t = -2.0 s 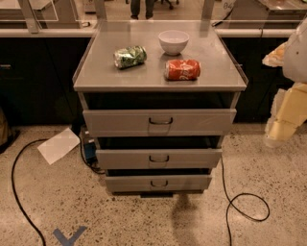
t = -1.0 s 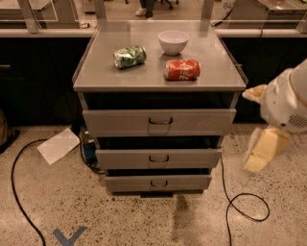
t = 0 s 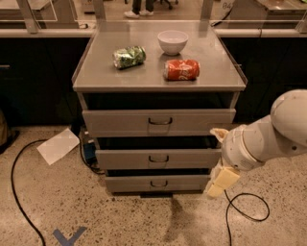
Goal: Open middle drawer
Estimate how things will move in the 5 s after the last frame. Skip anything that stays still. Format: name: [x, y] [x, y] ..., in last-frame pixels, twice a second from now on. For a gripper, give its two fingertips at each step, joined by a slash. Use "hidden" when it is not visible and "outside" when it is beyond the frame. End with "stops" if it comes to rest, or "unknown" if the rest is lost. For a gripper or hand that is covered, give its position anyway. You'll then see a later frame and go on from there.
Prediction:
robot gripper: [211, 131]/[209, 196] [202, 136]/[198, 199] [196, 140]/[193, 199] [191, 143]/[187, 198] [189, 146]/[183, 197] [188, 150]/[180, 198] [188, 153]/[178, 198] [179, 149]/[173, 192] [176, 143]/[170, 184] [175, 140]/[168, 180] [173, 144]/[167, 183]

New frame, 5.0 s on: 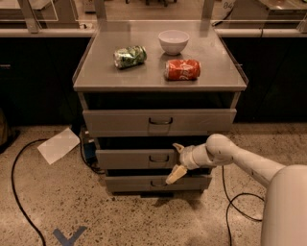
grey drawer with metal handle: [159, 155] [159, 155] [159, 156] [159, 156] [159, 157] [158, 158] [159, 159] [159, 160] [159, 162] [159, 165] [159, 171]
robot gripper: [173, 144]/[167, 183] [174, 147]/[168, 187] [172, 146]/[167, 185] [170, 144]/[167, 182] [170, 146]/[166, 184] [169, 148]/[166, 186] [170, 150]/[168, 187] [169, 151]/[167, 189] [169, 153]/[167, 190] [168, 158]/[168, 195] [168, 165]/[170, 203]

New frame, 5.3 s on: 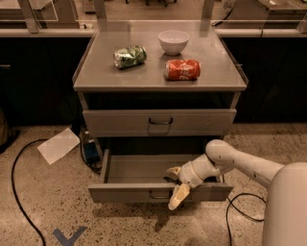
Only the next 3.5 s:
grey drawer with metal handle: [159, 175] [159, 177] [160, 183] [160, 184] [160, 188] [160, 191] stops
robot gripper: [167, 171]/[171, 209] [167, 176]/[172, 217] [166, 190]/[173, 232] [165, 193]/[174, 236] [167, 201]/[179, 242] [169, 209]/[183, 244] [168, 211]/[184, 244] [167, 214]/[184, 244]

